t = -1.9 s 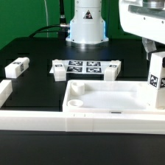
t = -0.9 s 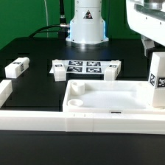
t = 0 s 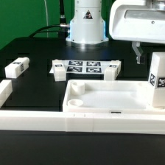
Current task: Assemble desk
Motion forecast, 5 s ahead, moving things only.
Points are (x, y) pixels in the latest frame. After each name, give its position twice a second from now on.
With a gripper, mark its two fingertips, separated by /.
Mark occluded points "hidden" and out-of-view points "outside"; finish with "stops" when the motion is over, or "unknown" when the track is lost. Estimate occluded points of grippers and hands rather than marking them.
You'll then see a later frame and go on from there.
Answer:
gripper: (145, 63)/outside (145, 66)/outside (144, 68)/outside (153, 67)/outside (151, 66)/outside (152, 65)/outside (153, 65)/outside (158, 65)/outside (161, 65)/outside (155, 63)/outside (145, 65)/outside

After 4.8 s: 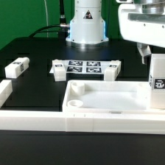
gripper: (149, 64)/outside (142, 66)/outside (143, 68)/outside (152, 68)/outside (151, 68)/outside (150, 67)/outside (151, 67)/(162, 70) (153, 67)/(163, 70) (145, 66)/outside (142, 67)/outside (145, 67)/outside

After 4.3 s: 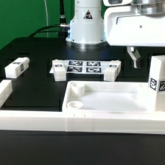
gripper: (143, 67)/outside (142, 67)/outside (147, 68)/outside (153, 69)/outside (155, 69)/outside (152, 69)/outside (152, 68)/outside (153, 67)/outside (157, 66)/outside (148, 65)/outside (144, 66)/outside

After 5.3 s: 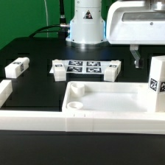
white desk leg: (159, 84) (159, 84) (159, 84) (159, 84) (158, 84) (150, 84) (147, 83) (148, 82) stops
white desk top: (115, 100) (115, 100) (115, 100) (115, 100) (115, 100) (108, 97) (105, 96) stops
gripper: (144, 67)/outside (144, 69)/outside (149, 69)/outside (154, 68)/outside (153, 68)/outside (143, 66)/(159, 68) (134, 64)/(162, 69) (122, 41)/(158, 43) (125, 43)/(160, 45) (118, 40)/(151, 41) (102, 42)/(133, 43)

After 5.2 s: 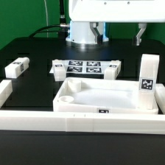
gripper: (102, 44)/(132, 44) (100, 56)/(125, 59) (93, 58)/(118, 61) (93, 62)/(117, 65) (94, 63)/(117, 67) (96, 65)/(120, 67) (97, 64)/(121, 65) (97, 68)/(120, 69) (96, 71)/(119, 73) (102, 72)/(113, 73) (101, 71)/(111, 72)

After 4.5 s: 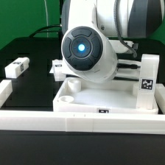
white desk leg: hidden hidden hidden (106, 57) (106, 54) (104, 51) (100, 54) (93, 57) (84, 59) (75, 62) (72, 65)
gripper: (102, 72)/(113, 73) (101, 71)/(111, 72) (98, 56)/(109, 56) (97, 56)/(109, 55) (97, 49)/(109, 48) (94, 37)/(108, 35) (90, 32)/(105, 30) (78, 30)/(94, 30) (69, 33)/(85, 33) (64, 35)/(80, 36) (63, 39)/(78, 40)

